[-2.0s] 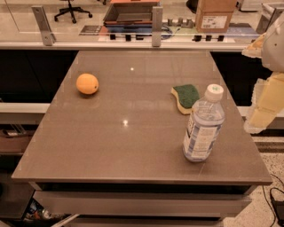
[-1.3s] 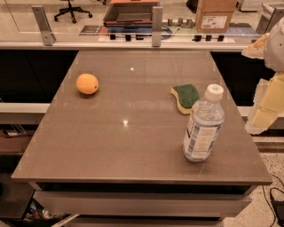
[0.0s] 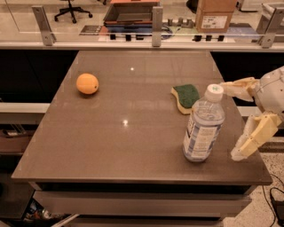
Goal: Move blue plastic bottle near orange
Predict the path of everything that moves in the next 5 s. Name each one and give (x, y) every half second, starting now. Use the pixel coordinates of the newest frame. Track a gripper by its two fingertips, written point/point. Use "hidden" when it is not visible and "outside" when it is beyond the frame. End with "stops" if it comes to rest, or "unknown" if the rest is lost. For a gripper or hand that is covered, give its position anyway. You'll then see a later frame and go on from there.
clear plastic bottle with blue label: (204, 125) (204, 125) (204, 125) (204, 126) (203, 127) (202, 126) (201, 127) (195, 93) (183, 62) (163, 48) (151, 46)
robot gripper with yellow fingers: (235, 156)/(219, 86) (228, 157)/(216, 92) (221, 158)/(212, 98) (213, 155)/(210, 105) (203, 142)/(207, 111) (201, 142)/(206, 111) (200, 142)/(205, 111) (192, 108)/(199, 83) (179, 76)/(186, 55) (159, 60)/(165, 41) (145, 56)/(151, 38)

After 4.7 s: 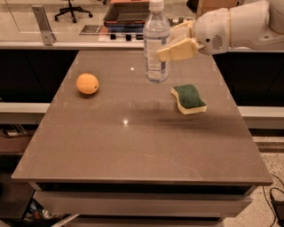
clear plastic bottle with blue label: (157, 44) (147, 46) (138, 49) (130, 53) (120, 61) (113, 66) (112, 67) (110, 67) stops
robot gripper with yellow fingers: (152, 55)/(158, 37) (142, 56)/(148, 39) (132, 58)/(138, 41) (124, 61)/(128, 45) (114, 69)/(120, 52) (107, 74)/(113, 57) (106, 75)/(111, 58) (104, 76)/(110, 59) (106, 82)/(115, 55) (110, 87)/(122, 50) (116, 82)/(129, 45)

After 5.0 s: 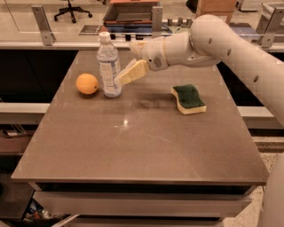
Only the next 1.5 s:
robot gripper with yellow fingers: (116, 82)/(129, 45) (140, 70)/(159, 31) (165, 57)/(189, 18) (181, 49)/(209, 8)

